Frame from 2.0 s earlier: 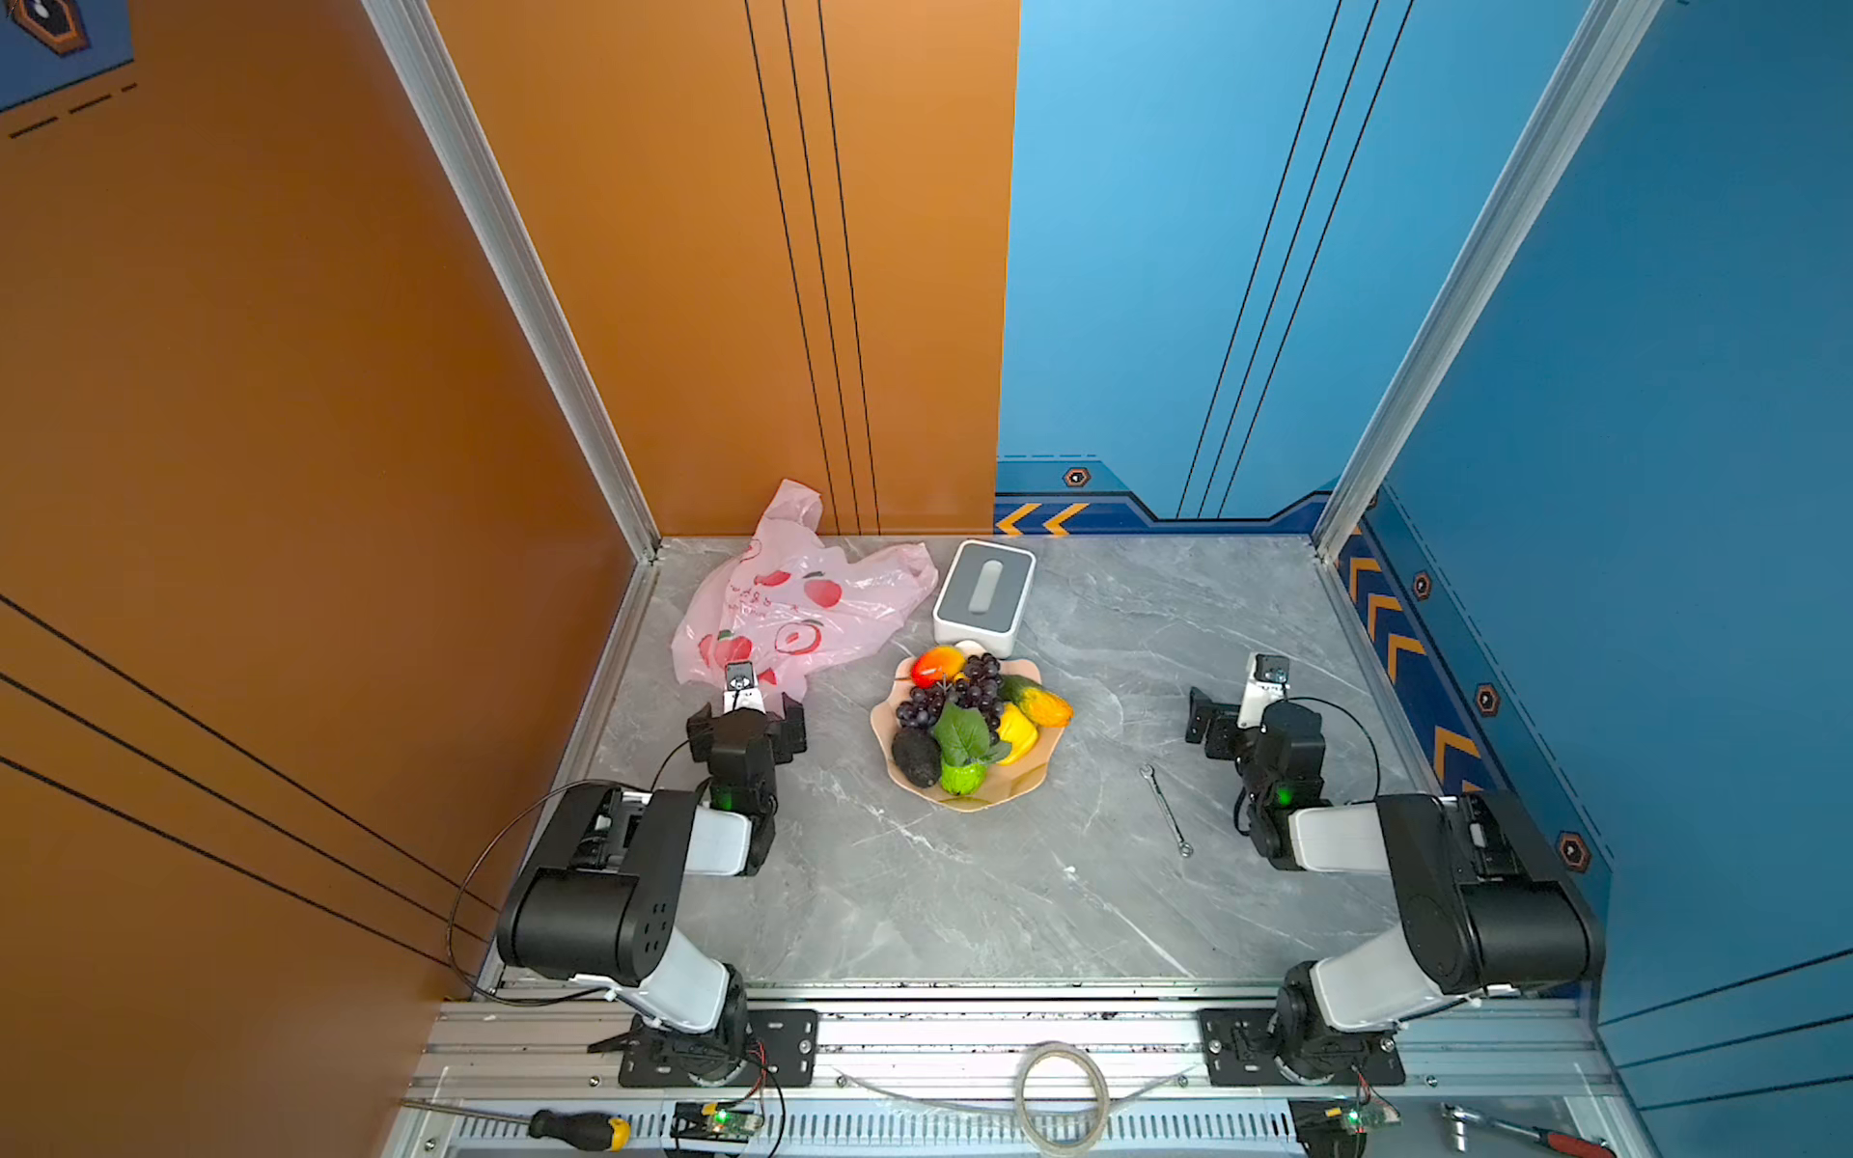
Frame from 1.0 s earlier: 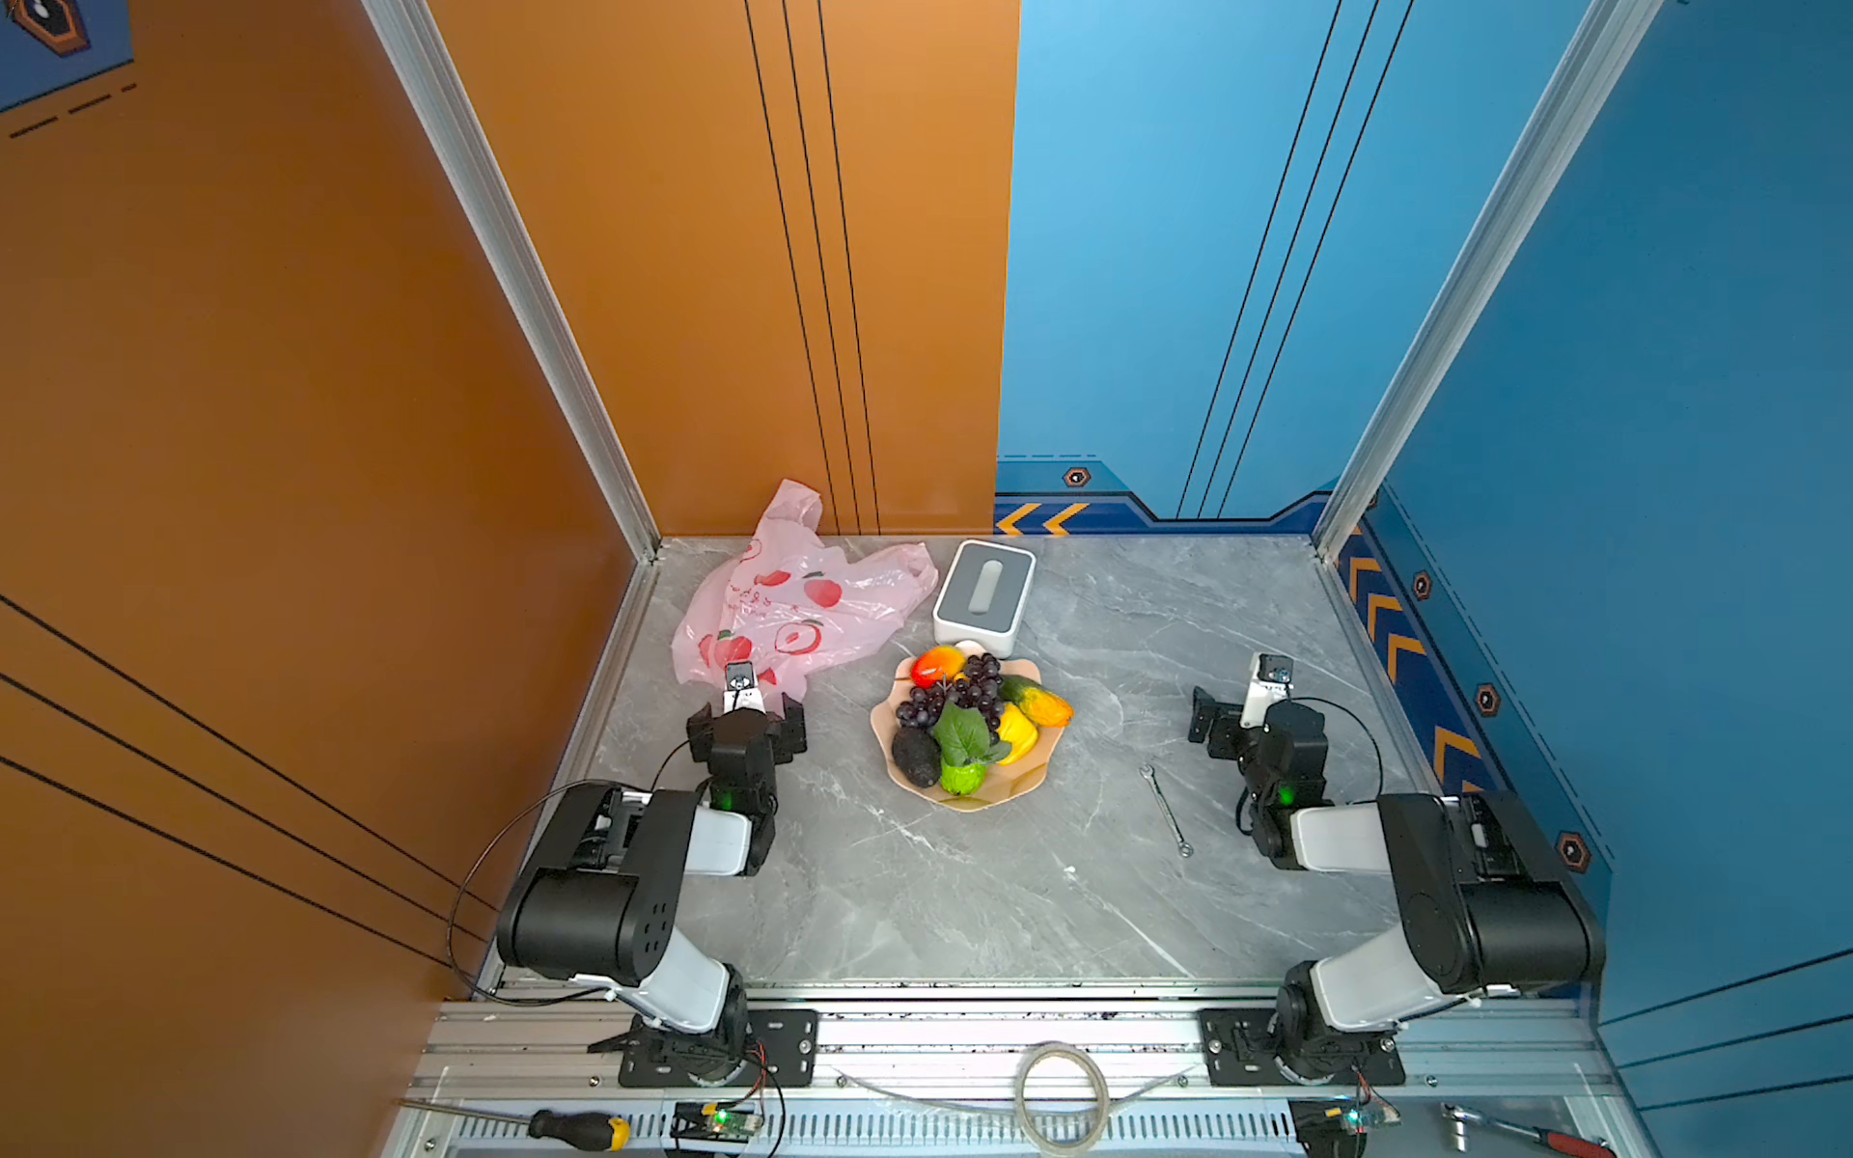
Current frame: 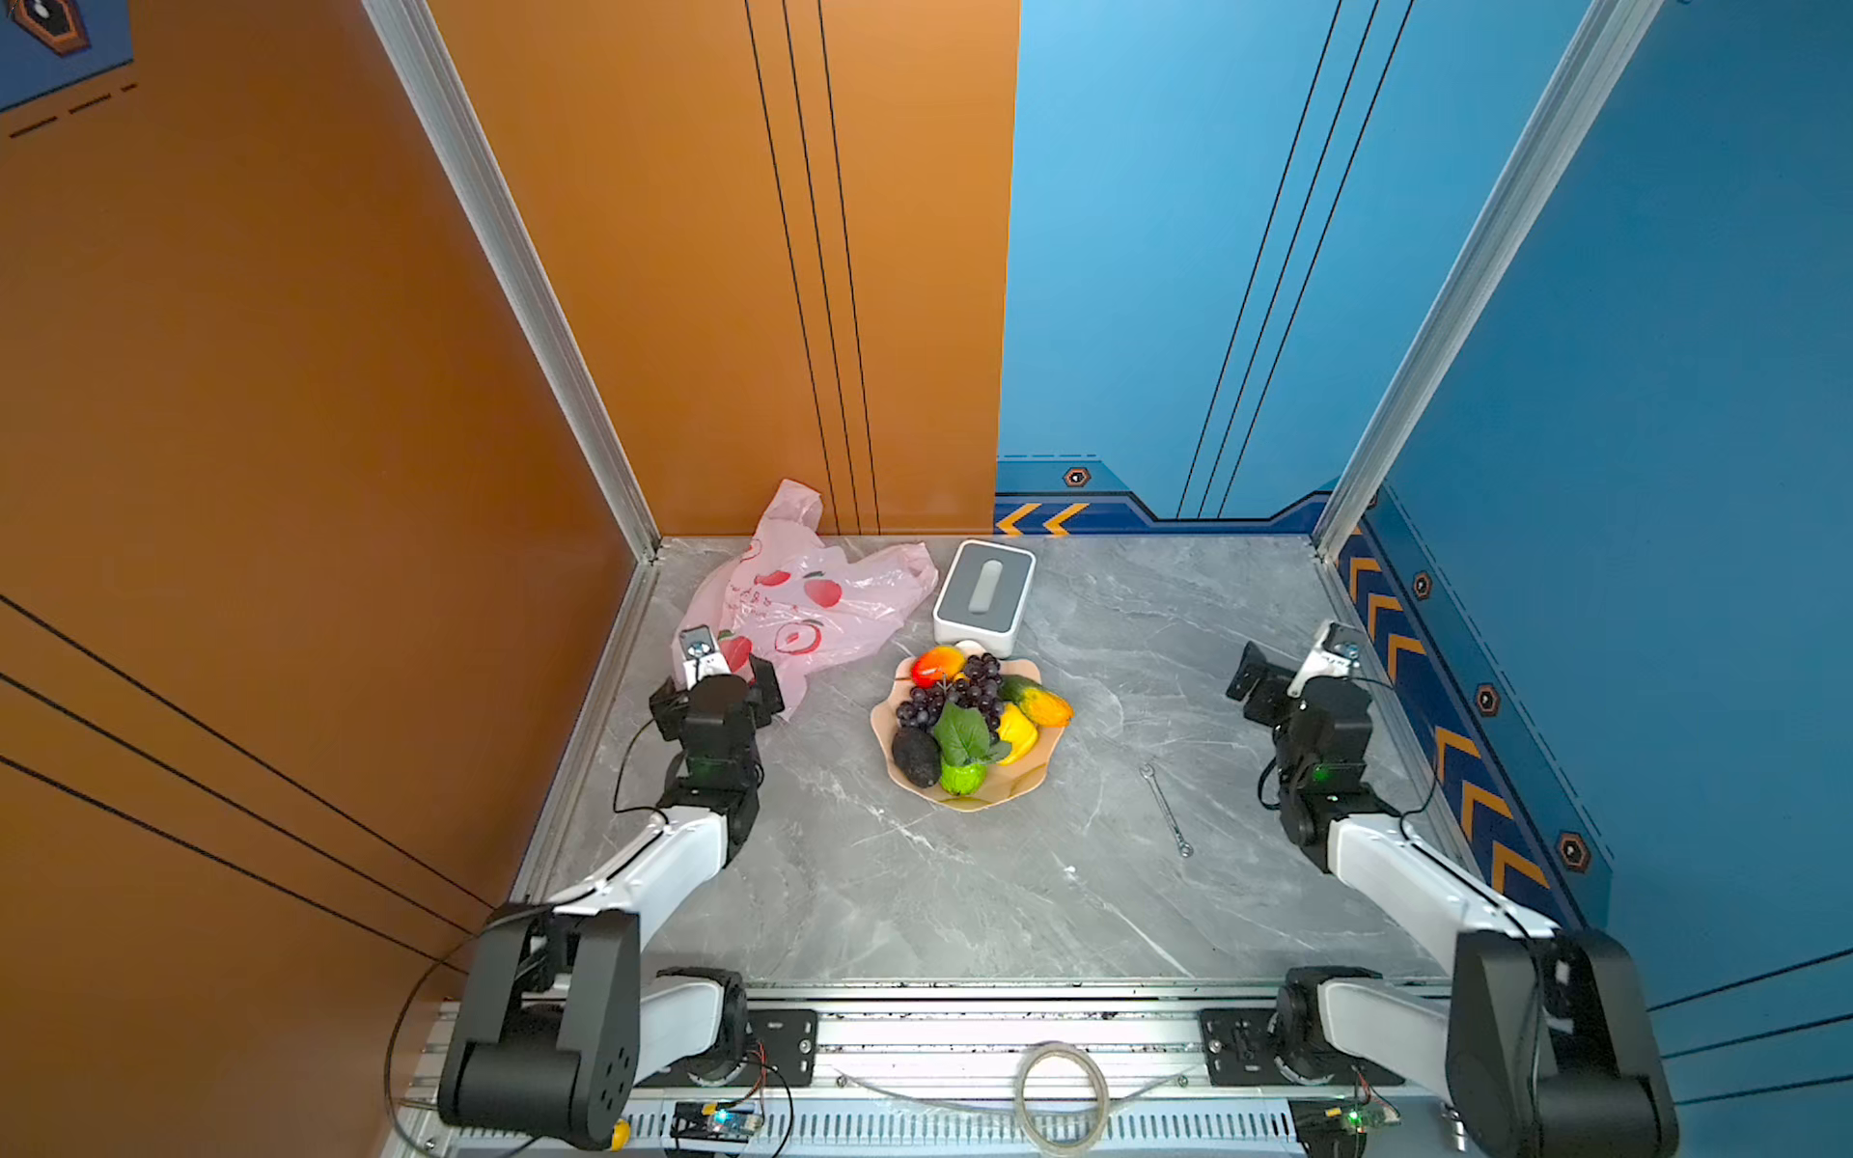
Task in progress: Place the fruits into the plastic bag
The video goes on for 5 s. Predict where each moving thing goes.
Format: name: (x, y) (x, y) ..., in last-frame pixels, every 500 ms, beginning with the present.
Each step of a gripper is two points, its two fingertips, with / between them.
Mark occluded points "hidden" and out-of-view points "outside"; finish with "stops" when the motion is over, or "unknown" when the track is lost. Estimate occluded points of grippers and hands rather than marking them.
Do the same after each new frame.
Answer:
peach bowl of fruit: (970, 730) (970, 730) (970, 730) (970, 730) (970, 730) (976, 730) (1002, 732) (1042, 735) stops
robot's left gripper: (675, 679)/(748, 658) (664, 660)/(737, 622) (782, 725)/(835, 685) (837, 735)/(884, 695) (880, 704)/(925, 670) (900, 704)/(936, 678) (930, 709)/(963, 688) (972, 707)/(1007, 688) (924, 683)/(965, 658) (855, 614)/(906, 588) (878, 555)/(940, 558)
robot's right gripper: (1251, 649)/(1327, 674) (1236, 621)/(1295, 656) (1129, 682)/(1178, 709) (1103, 715)/(1148, 747) (1110, 705)/(1153, 737) (1117, 707)/(1160, 740) (1122, 708)/(1165, 741) (1133, 716)/(1177, 751) (1135, 719)/(1179, 753) stops

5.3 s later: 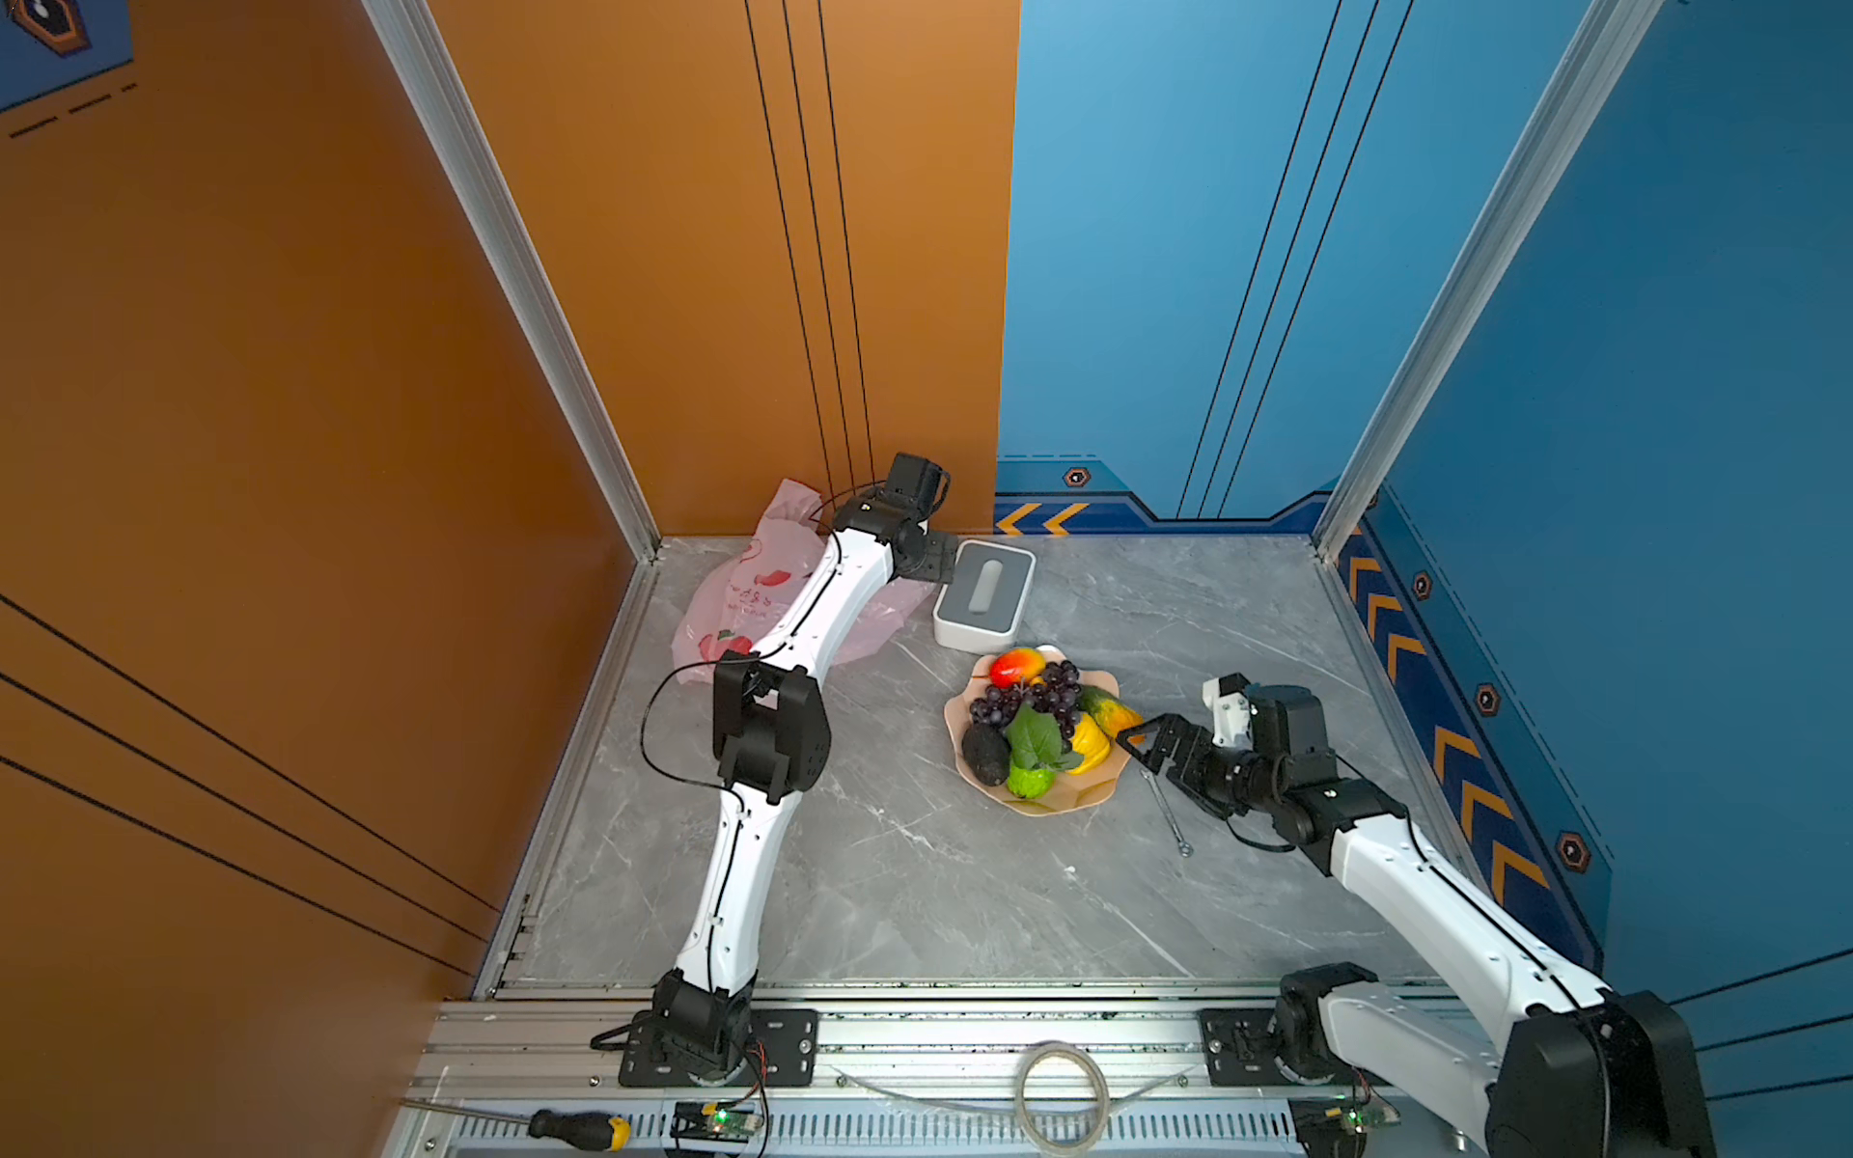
pink plastic bag: (790, 605) (790, 605) (790, 603) (793, 602) (831, 618) (862, 653) (878, 692) (888, 694) (894, 688) (887, 689) (876, 697)
robot's left gripper: (881, 552)/(940, 559) (870, 569)/(924, 576) (885, 576)/(904, 578) (891, 593)/(892, 593) (888, 540)/(888, 541) (920, 553)/(920, 553) (904, 612)/(904, 612) (906, 620)/(906, 620) (893, 612)/(894, 612) (857, 585)/(861, 586) (785, 590)/(836, 585)
robot's right gripper: (1121, 739)/(1166, 773) (1109, 748)/(1156, 780) (1101, 749)/(1149, 779) (1103, 742)/(1152, 770) (1104, 738)/(1152, 765) (1111, 705)/(1158, 731) (1116, 640)/(1158, 653) (978, 647)/(1002, 627) (933, 649)/(959, 614) (963, 643)/(966, 640) (922, 668)/(924, 666)

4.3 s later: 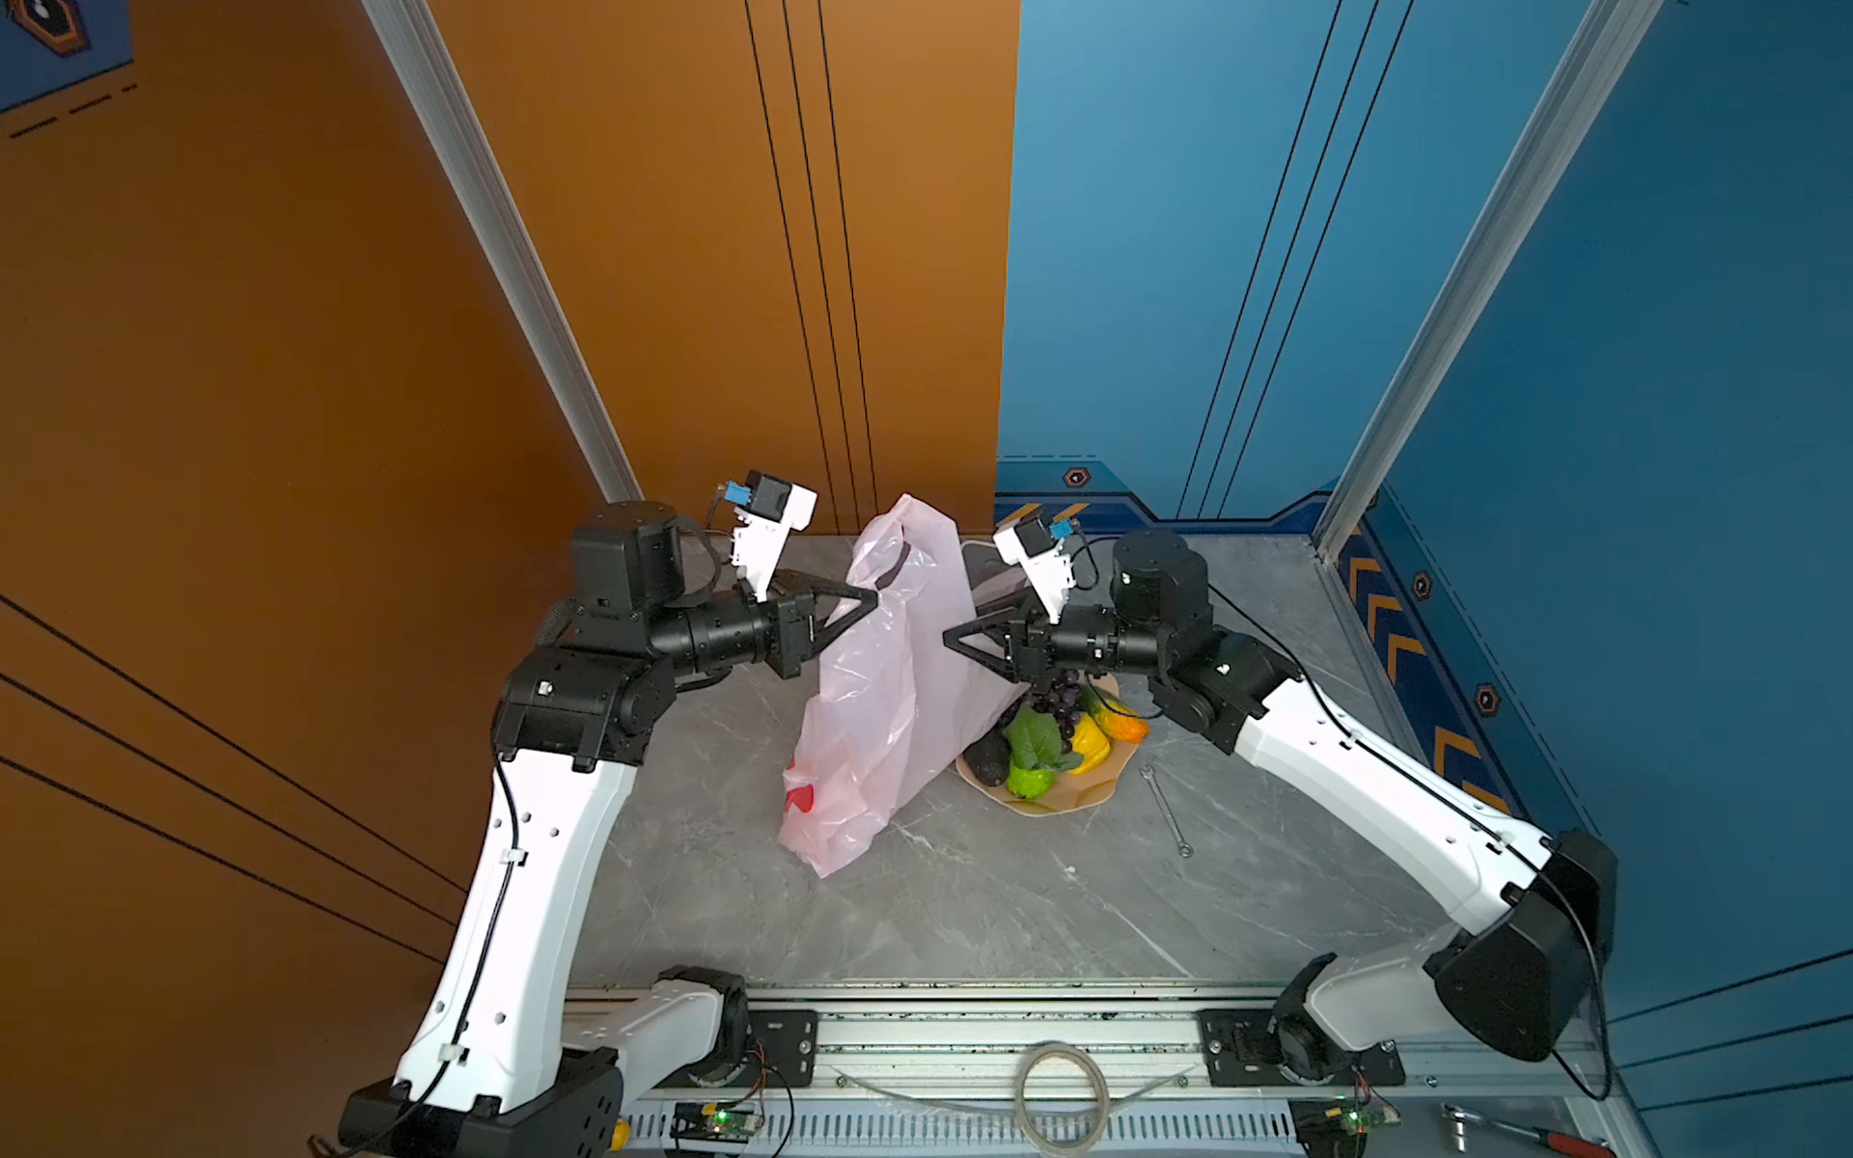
pink plastic bag: (892, 686) (881, 694) (867, 699) (845, 691) (822, 683) (818, 683) (816, 691) (816, 703) (883, 567) (990, 646) (1000, 673)
robot's left gripper: (874, 599)/(874, 600) (837, 583)/(866, 588) (738, 612)/(790, 591) (762, 619)/(806, 579) (739, 670)/(792, 627) (734, 685)/(789, 644) (737, 696)/(790, 654) (730, 695)/(783, 654) (714, 650)/(770, 615) (763, 665)/(806, 625) (793, 665)/(832, 619)
robot's right gripper: (946, 635)/(957, 621) (938, 652)/(939, 650) (925, 662)/(927, 660) (909, 605)/(946, 582) (904, 623)/(970, 621) (906, 577)/(964, 598) (883, 617)/(907, 626) (848, 614)/(850, 612) (976, 498)/(979, 496) (1095, 619)/(1098, 617) (1109, 648)/(1111, 645)

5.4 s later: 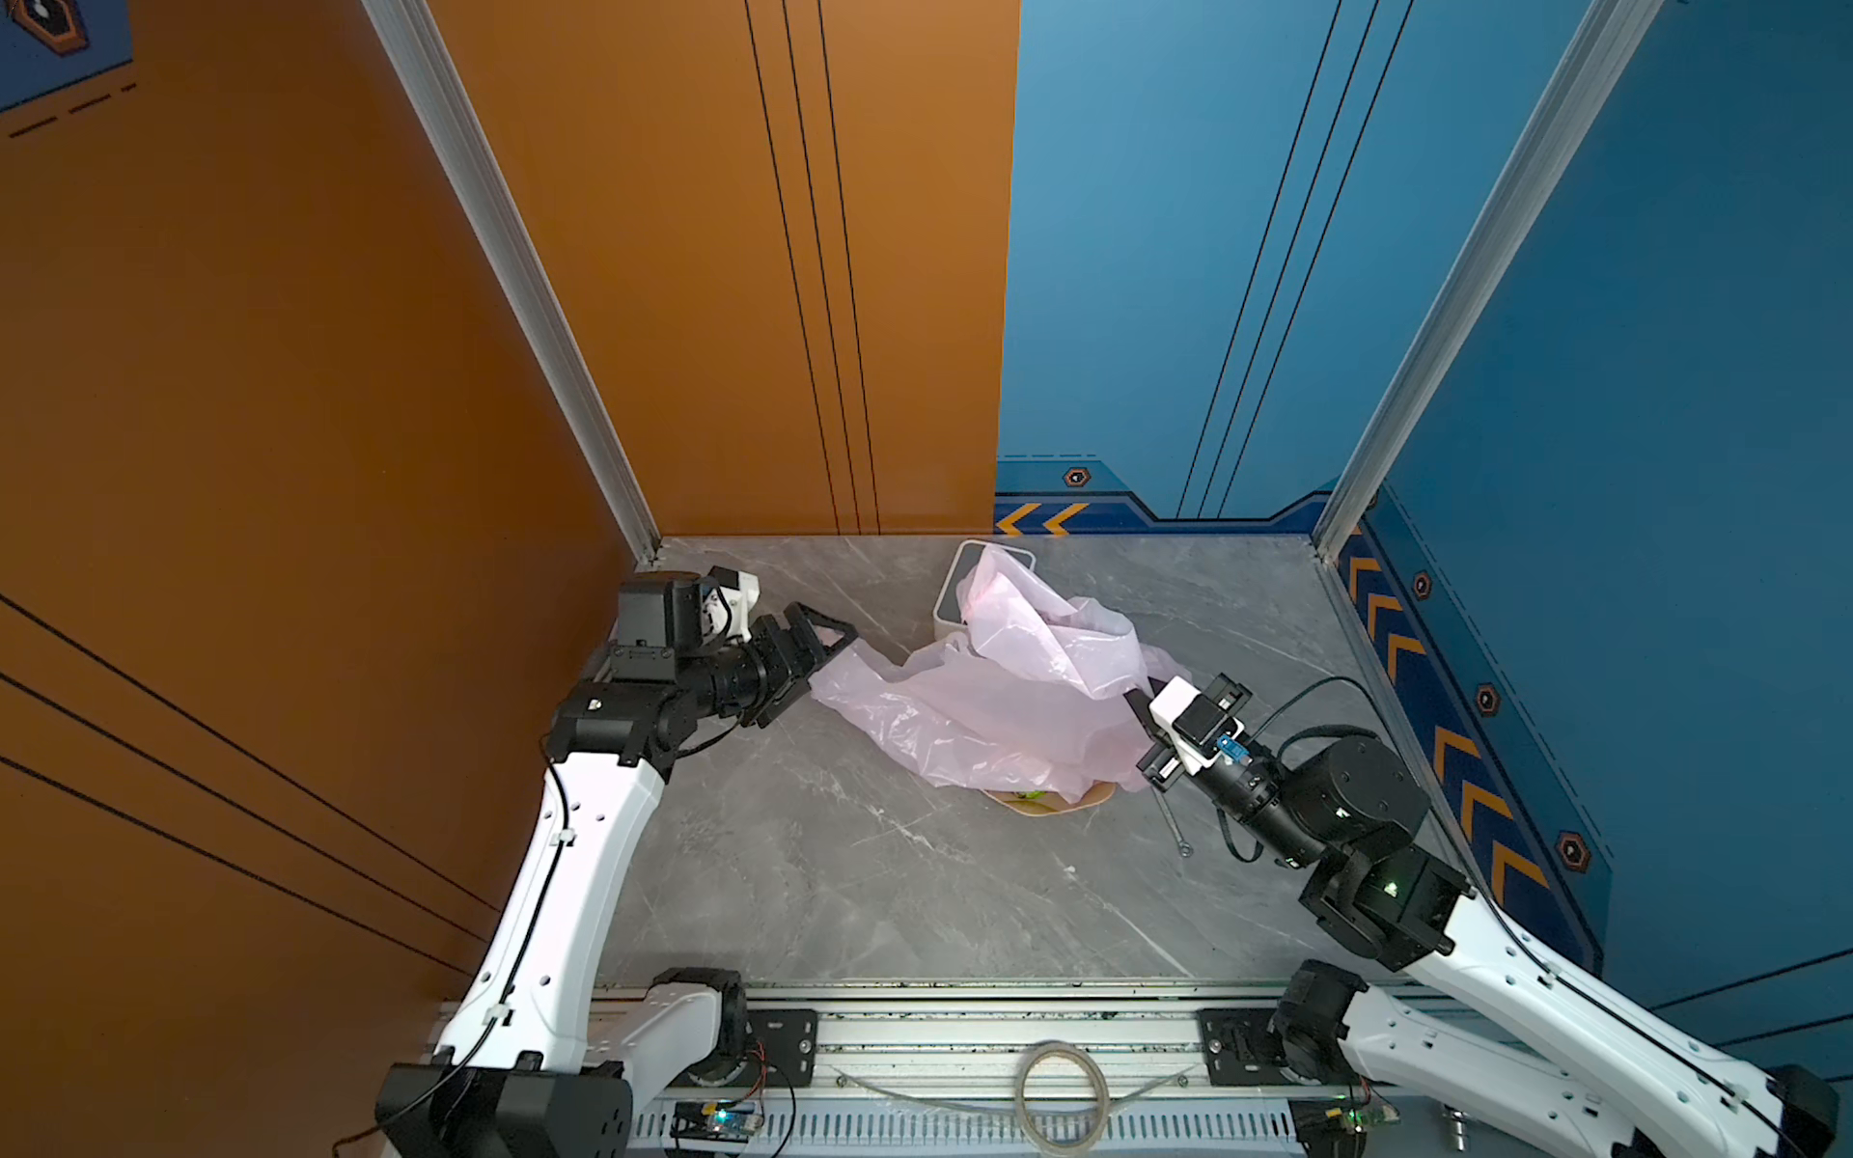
pink plastic bag: (1007, 695) (1007, 701) (982, 666) (910, 678) (926, 693) (926, 698) (932, 701) (941, 703) (929, 706) (917, 700) (905, 690)
robot's left gripper: (815, 675)/(854, 633) (827, 691)/(864, 655) (822, 616)/(822, 616) (768, 611)/(769, 611) (795, 635)/(795, 635) (832, 636)/(832, 636) (845, 633)/(846, 633) (850, 629)/(851, 629) (857, 627)/(858, 627) (863, 629)/(864, 629) (720, 635)/(721, 635)
robot's right gripper: (1102, 663)/(1104, 661) (1103, 665)/(1105, 662) (1085, 649)/(1087, 647) (1016, 668)/(1078, 608) (1144, 635)/(1185, 639) (1044, 657)/(1087, 681) (1031, 639)/(1081, 652) (1030, 652)/(1078, 658) (977, 671)/(1011, 681) (969, 648)/(971, 649) (1044, 578)/(1045, 579)

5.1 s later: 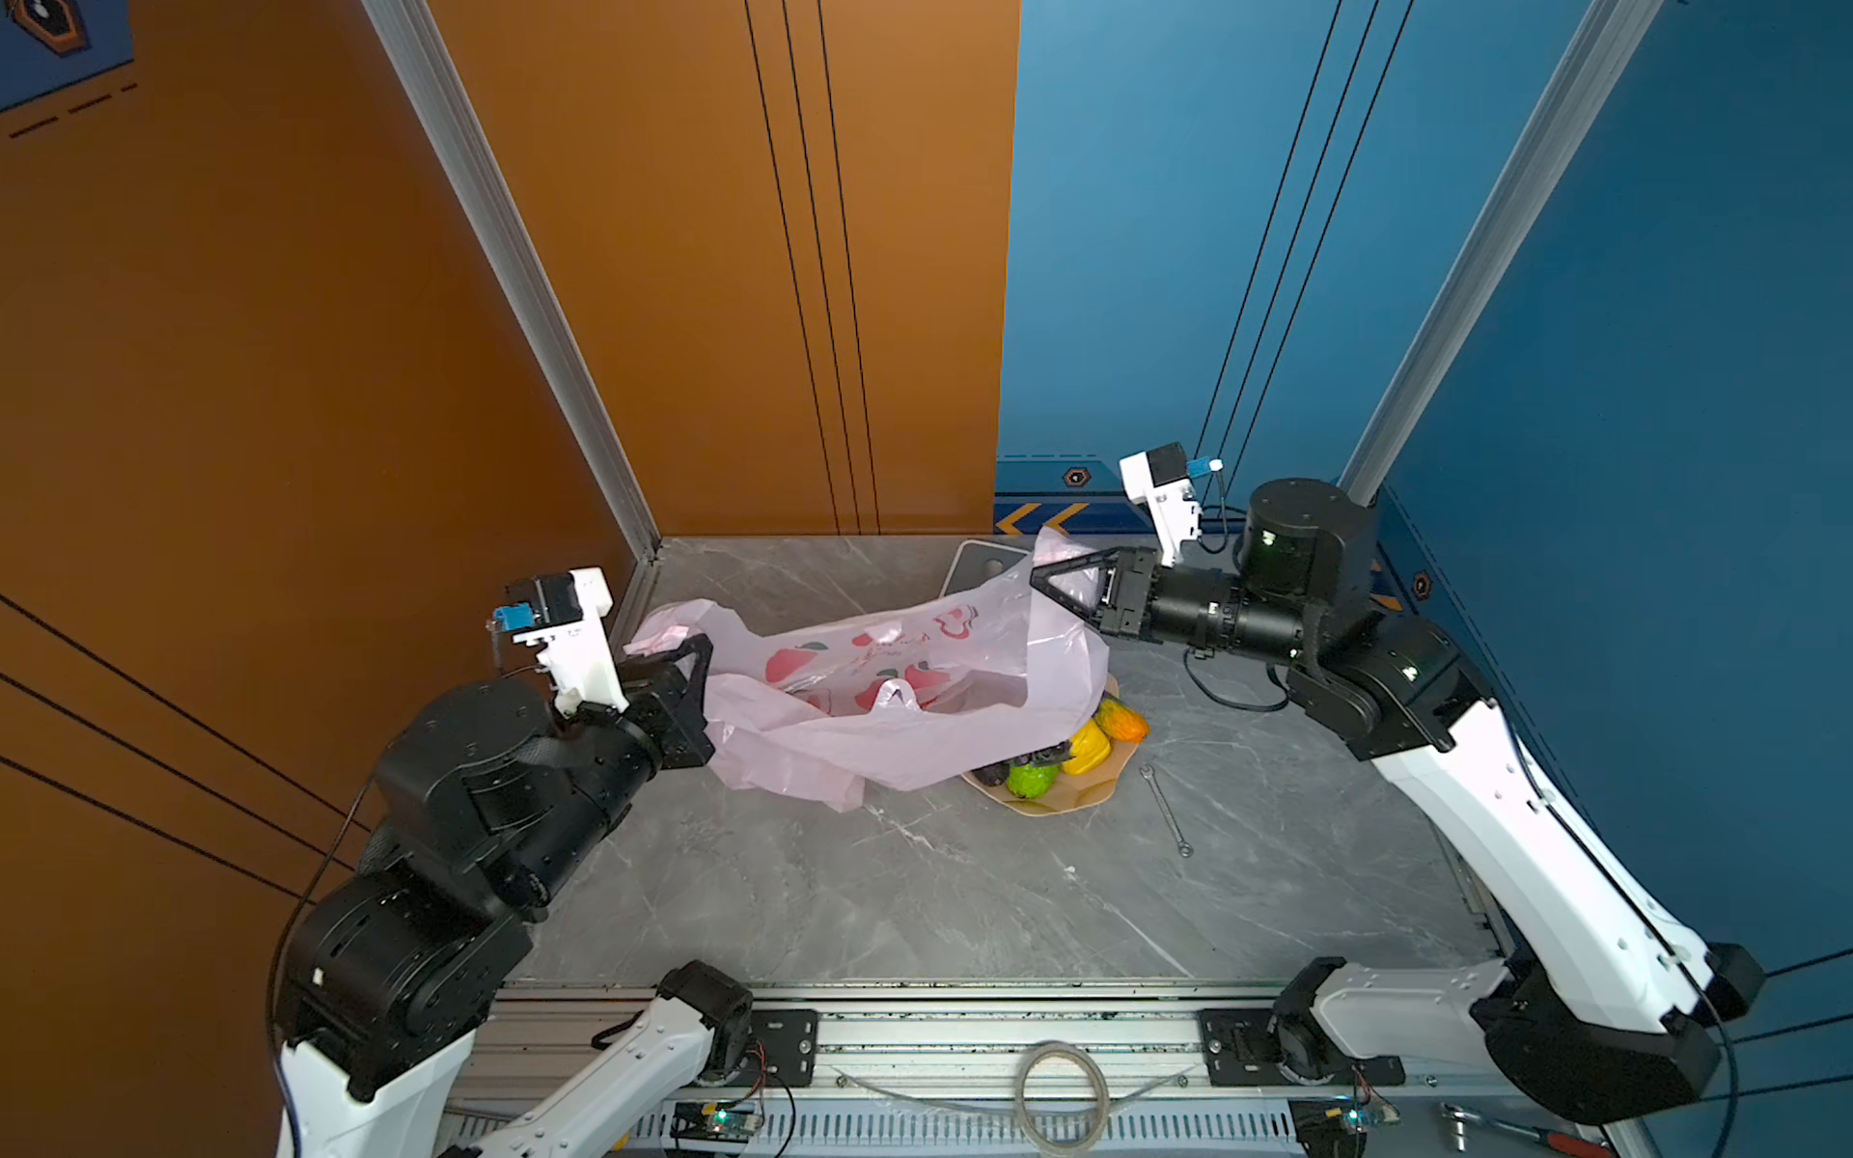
pink plastic bag: (903, 689) (854, 567) (865, 448) (855, 702) (863, 669) (884, 688) (854, 433) (866, 538) (847, 669) (824, 675) (803, 670)
robot's left gripper: (714, 640)/(714, 640) (854, 449)/(855, 449) (812, 649)/(813, 649) (776, 708)/(777, 708) (763, 651)/(764, 650) (791, 564)/(792, 564) (865, 365)/(866, 365) (833, 633)/(833, 633) (775, 726)/(776, 726) (746, 726)/(747, 726) (775, 752)/(775, 752)
robot's right gripper: (1034, 577)/(1035, 577) (868, 462)/(869, 461) (948, 611)/(950, 610) (922, 663)/(924, 662) (933, 599)/(934, 597) (947, 500)/(949, 500) (878, 374)/(880, 373) (984, 582)/(985, 580) (953, 651)/(954, 650) (892, 606)/(893, 605) (914, 567)/(915, 566)

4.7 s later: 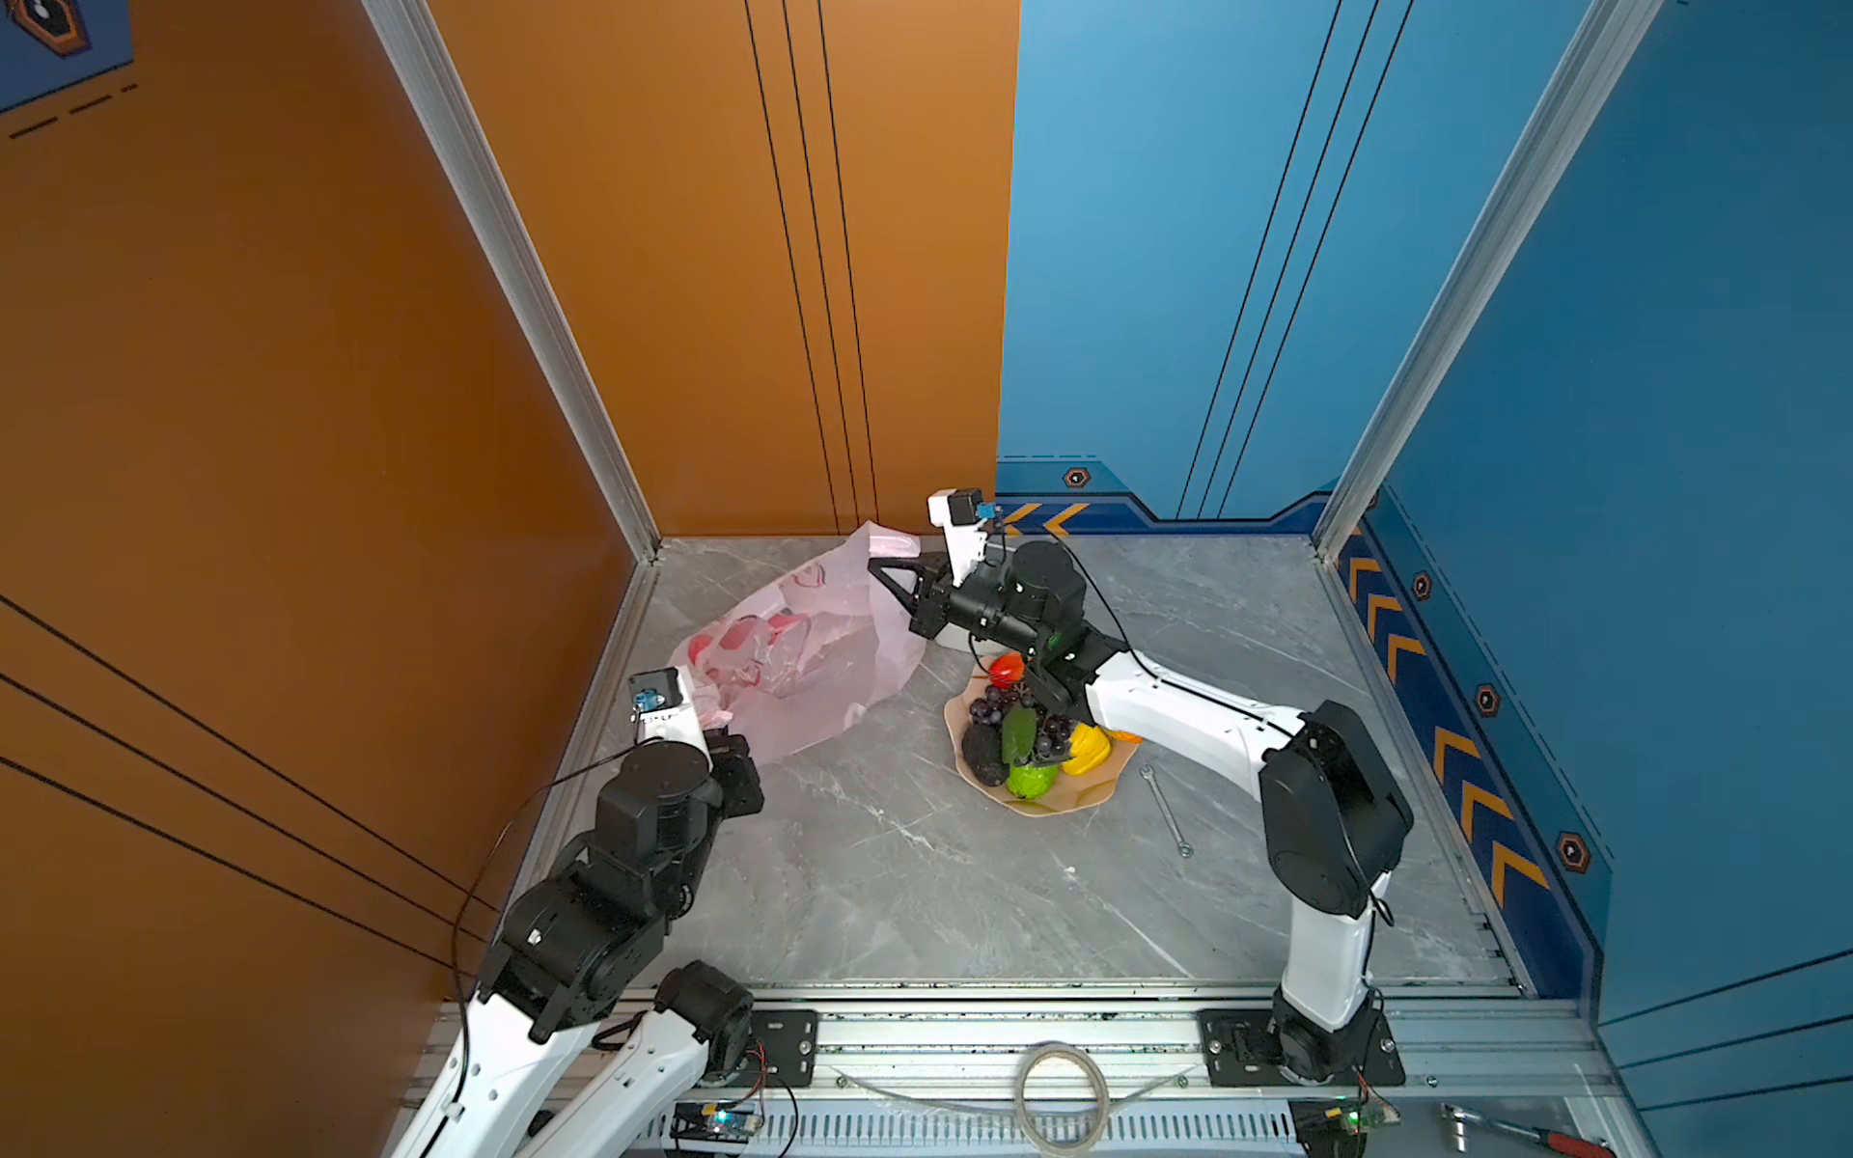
pink plastic bag: (799, 660) (807, 679) (822, 680) stops
robot's left gripper: (726, 722)/(727, 722) (801, 773)/(802, 773) (824, 768)/(825, 768) (842, 761)/(843, 761) stops
robot's right gripper: (874, 562)/(875, 561) (924, 585)/(925, 585) (941, 593)/(960, 594) (1030, 588)/(1075, 593) (1050, 637)/(1118, 628) (1067, 754)/(1140, 750) (1128, 718)/(1194, 745) (1073, 701)/(1132, 734) (1037, 692)/(1087, 718) stops

